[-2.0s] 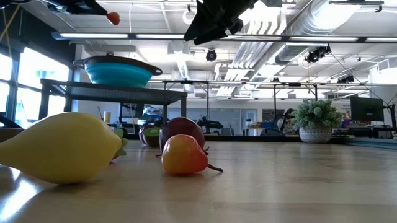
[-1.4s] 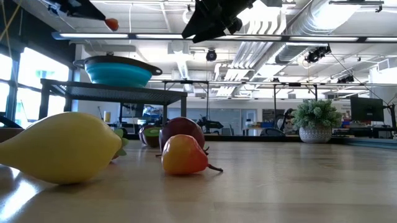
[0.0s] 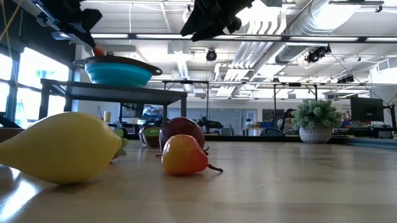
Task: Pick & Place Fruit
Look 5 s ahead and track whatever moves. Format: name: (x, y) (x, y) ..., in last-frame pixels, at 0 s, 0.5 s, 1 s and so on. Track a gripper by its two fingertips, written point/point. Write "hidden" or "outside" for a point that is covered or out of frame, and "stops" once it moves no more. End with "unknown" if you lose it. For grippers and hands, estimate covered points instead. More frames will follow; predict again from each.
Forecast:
robot's left gripper: (95, 45)/(95, 45) (92, 56)/(92, 56) (99, 53)/(101, 54) (103, 56)/(103, 56) (117, 41)/(117, 41) (116, 31)/(116, 31) (118, 34)/(118, 34) (108, 17)/(108, 17) (106, 16)/(106, 16) (102, 18)/(102, 18) (103, 39)/(103, 39)
robot's right gripper: (183, 33)/(193, 39) (183, 33)/(193, 39) (183, 33)/(193, 39) (184, 35)/(193, 40) (185, 35)/(191, 43) (185, 35)/(191, 43) (185, 35)/(192, 43) (171, 66)/(180, 71) (159, 100)/(170, 102) (160, 106)/(171, 112) (188, 75)/(194, 82)

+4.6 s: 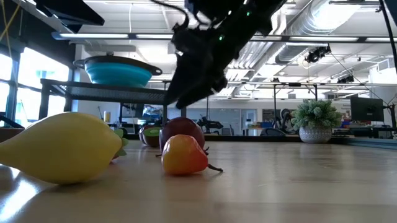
robot's left gripper: (104, 21)/(104, 21) (100, 45)/(100, 45) (97, 55)/(97, 55) (97, 55)/(97, 55) (101, 54)/(101, 54) (103, 52)/(103, 52) (97, 47)/(97, 47) (66, 62)/(66, 62) outside outside outside
robot's right gripper: (168, 99)/(178, 106) (188, 75)/(195, 82) (205, 85)/(210, 91) (225, 98)/(225, 98) (235, 65)/(235, 65) (244, 51)/(244, 51) (258, 16)/(258, 16) (256, 22)/(256, 22) (256, 21)/(256, 21) (256, 24)/(256, 24) (255, 26)/(255, 26)

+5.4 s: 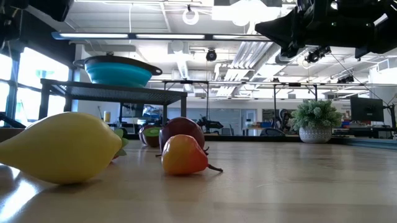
brown kiwi half: (6, 141) (6, 141) (6, 141) (6, 141) (6, 141) (6, 141) (6, 141) (6, 141) (6, 141) (6, 141) (4, 109)

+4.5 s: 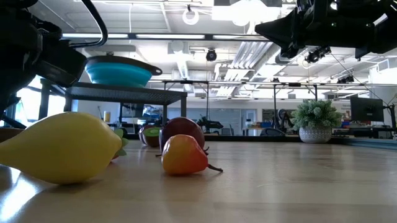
brown kiwi half: (6, 141) (4, 109) (2, 77) (21, 37) hidden hidden (123, 30) (116, 48) hidden hidden hidden
robot's left gripper: outside outside outside (10, 61)/(1, 27) outside (122, 6)/outside (122, 37)/(133, 33) (112, 54)/(124, 52) (119, 73)/(130, 74) (120, 76)/(131, 78) (119, 76)/(131, 79)

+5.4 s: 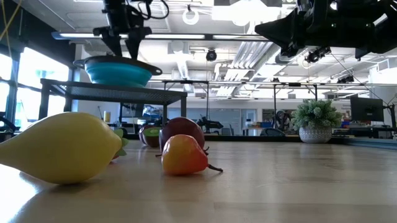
robot's left gripper: (121, 61)/(134, 63) (112, 58)/(125, 59) (119, 54)/(123, 54) (105, 22)/(105, 22) (67, 8)/(67, 7) (18, 41)/(18, 41) (11, 59)/(11, 59) (4, 58)/(8, 60) (36, 63)/(60, 57) (11, 99)/(38, 96) (6, 126)/(39, 124)

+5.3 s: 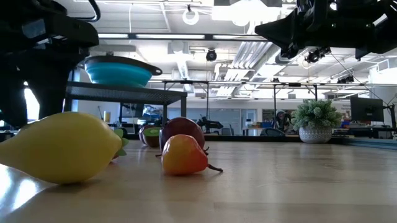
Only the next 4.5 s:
orange fruit wedge: (47, 142) (47, 142) (47, 142) (47, 142) (47, 142) (47, 142) (47, 142) hidden hidden (36, 114)
robot's left gripper: (22, 125)/(55, 121) (23, 136)/(50, 137) (31, 143)/(53, 144) (38, 141)/(59, 142) (36, 151)/(58, 154) (38, 150)/(59, 154) (38, 150)/(60, 154) (39, 151)/(55, 154) (39, 152)/(54, 154) (33, 147)/(46, 148)

